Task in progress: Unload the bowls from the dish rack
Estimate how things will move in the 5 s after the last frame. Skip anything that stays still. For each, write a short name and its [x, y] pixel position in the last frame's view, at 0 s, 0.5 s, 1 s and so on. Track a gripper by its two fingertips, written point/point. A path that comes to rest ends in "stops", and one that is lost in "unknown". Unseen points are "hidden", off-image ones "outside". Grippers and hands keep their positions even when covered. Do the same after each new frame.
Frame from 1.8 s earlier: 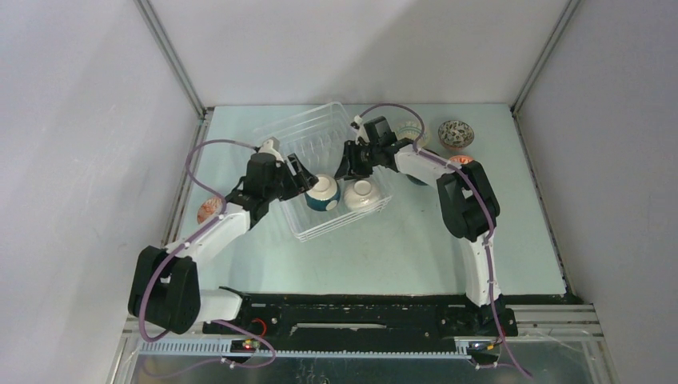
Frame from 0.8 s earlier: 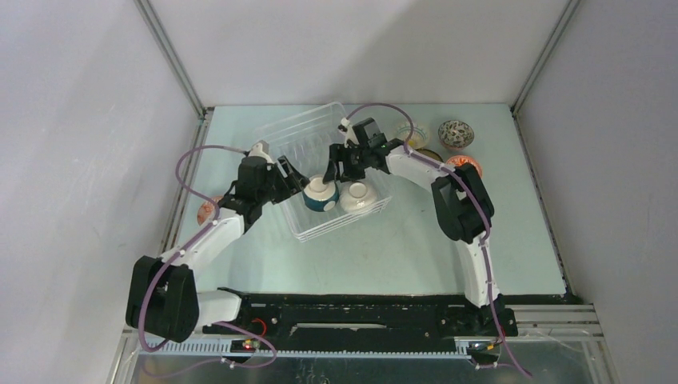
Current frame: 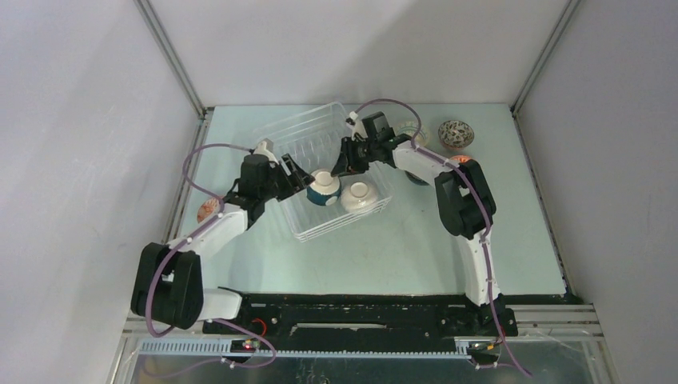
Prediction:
teal and white bowl: [323, 188] [325, 186] [325, 186] [325, 186] [325, 186] [326, 185] [328, 184] [329, 182] [329, 181] [331, 177] [332, 175]
robot's left gripper: [297, 186]/[312, 178] [301, 187]/[320, 176] [307, 192]/[325, 178] [307, 197]/[325, 181] [311, 194]/[324, 180] [313, 192]/[325, 179] [314, 190]/[326, 178] [318, 183]/[331, 171] [320, 183]/[331, 172] [324, 174]/[333, 165] [328, 169]/[335, 163]

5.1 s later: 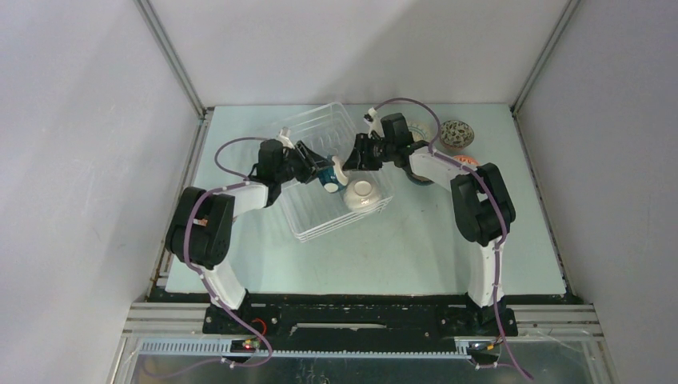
teal and white bowl: [332, 175] [327, 177] [328, 177] [323, 177] [265, 174] [236, 214] [243, 232] [231, 196] [221, 178] [223, 171] [230, 173]
robot's left gripper: [329, 169]/[334, 163] [338, 166]/[343, 161] [340, 166]/[342, 164] [337, 168]/[338, 168] [295, 156]/[296, 156] [249, 194]/[249, 194] [258, 218]/[258, 218] [243, 180]/[243, 180] [233, 162]/[233, 162] [234, 157]/[234, 156] [236, 166]/[241, 159]
robot's right gripper: [343, 168]/[351, 169] [343, 172]/[352, 172] [343, 172]/[352, 173] [346, 174]/[356, 175] [354, 167]/[365, 166] stops

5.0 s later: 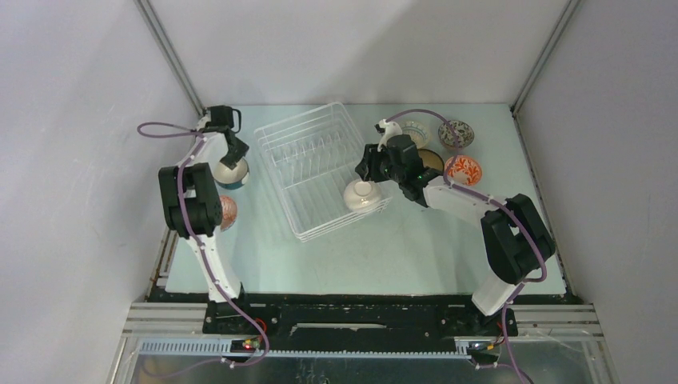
plain white bowl: [362, 195] [362, 195] [362, 195] [362, 195] [360, 195] [355, 194] [351, 189] [347, 185] [347, 185] [344, 186] [338, 189]
robot's left gripper: [235, 165]/[242, 156] [227, 153]/[236, 139] [252, 159]/[266, 145] [276, 181]/[292, 173] [273, 195]/[291, 187] [267, 203]/[285, 194] [271, 204]/[289, 195] [296, 177]/[315, 170] [306, 178]/[326, 171] [300, 178]/[321, 170] [300, 180]/[321, 172]
robot's right gripper: [356, 169]/[368, 167] [353, 170]/[366, 167] [353, 174]/[367, 171] [365, 186]/[375, 183] [355, 189]/[362, 187] [337, 182]/[342, 180] [328, 179]/[334, 176] [354, 166]/[363, 164] [350, 175]/[363, 172] [346, 178]/[356, 177] [344, 180]/[352, 179]

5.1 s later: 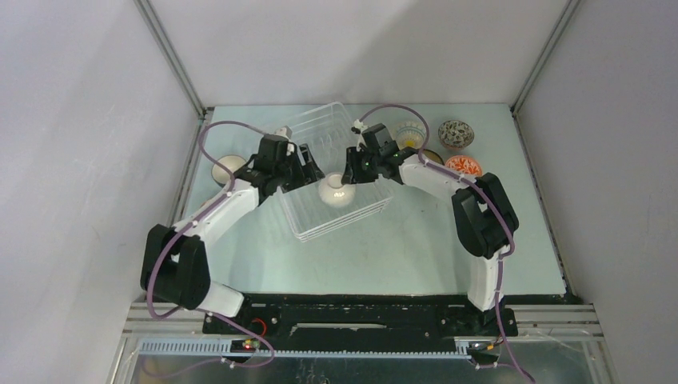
plain white bowl: [337, 190] [337, 190] [337, 190] [335, 190] [336, 187] [337, 184] [338, 182] [338, 182] [339, 179] stops
robot's left gripper: [303, 183]/[323, 175] [312, 181]/[331, 174] [313, 180]/[332, 173] [302, 169]/[321, 162] [304, 174]/[323, 166] [309, 177]/[327, 170] [315, 183]/[337, 172] [319, 186]/[340, 172] [318, 187]/[338, 172] [326, 187]/[343, 174] [335, 175]/[346, 167]
robot's right gripper: [343, 180]/[352, 180] [342, 180]/[354, 178] [342, 176]/[357, 175] [340, 179]/[350, 179] [346, 173]/[349, 173] [349, 170]/[349, 170] [349, 169]/[350, 169] [350, 169]/[351, 169] [353, 168]/[354, 168] stops

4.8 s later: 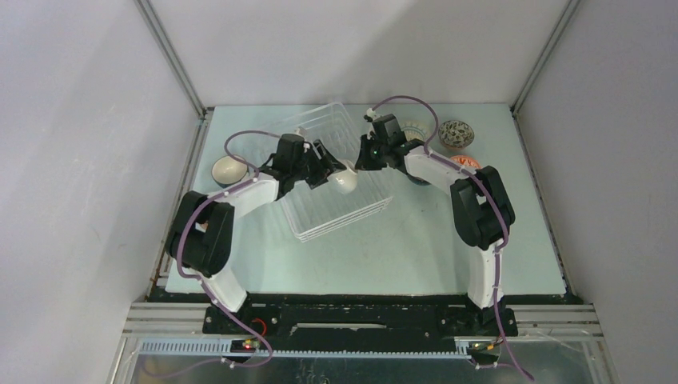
plain white bowl: [342, 177] [346, 174] [349, 171] [342, 177] [337, 175] [343, 176] [363, 177] hidden hidden hidden hidden
robot's left gripper: [332, 178]/[345, 168] [341, 172]/[346, 168] [347, 169]/[350, 167] [349, 166]/[349, 166] [344, 163]/[344, 163] [354, 173]/[354, 173] [396, 193]/[396, 193] [436, 220]/[436, 220] [445, 231]/[445, 231] [431, 217]/[431, 217] [422, 201]/[435, 213]
robot's right gripper: [356, 167]/[357, 167] [359, 168]/[361, 167] [361, 166]/[364, 166] [361, 169]/[364, 169] [374, 166]/[376, 166] [406, 163]/[410, 163] [443, 174]/[469, 180] [484, 182]/[512, 196] [522, 191]/[544, 211] [522, 191]/[544, 210] [515, 189]/[538, 208]

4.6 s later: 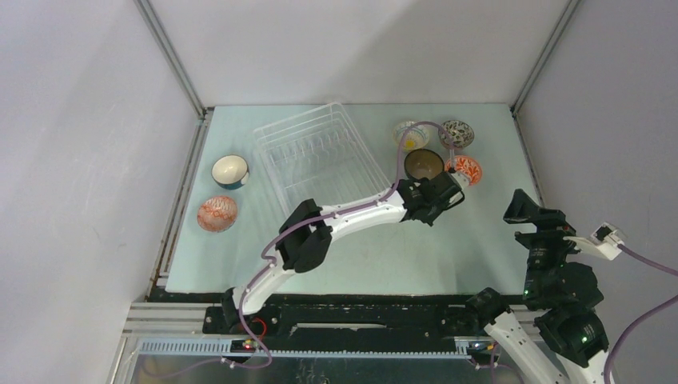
white wire dish rack: [322, 171] [322, 171] [322, 171] [322, 171] [322, 171] [332, 163] [342, 150] stops
robot's left gripper: [428, 213]/[428, 213] [422, 196]/[438, 210] [353, 160]/[382, 172] [260, 208]/[287, 200] [253, 227]/[277, 211] [272, 217]/[295, 203] [285, 192]/[308, 180] [258, 179]/[286, 172] [215, 194]/[244, 182] [212, 201]/[239, 191] [221, 191]/[249, 186]
robot's right gripper: [519, 190]/[542, 209] [503, 186]/[528, 204] [453, 195]/[481, 205] [428, 200]/[456, 206] [436, 200]/[464, 207] [438, 200]/[466, 207] [433, 202]/[462, 208] [434, 198]/[464, 201] [446, 192]/[476, 195] [450, 187]/[478, 190] [449, 187]/[477, 189]

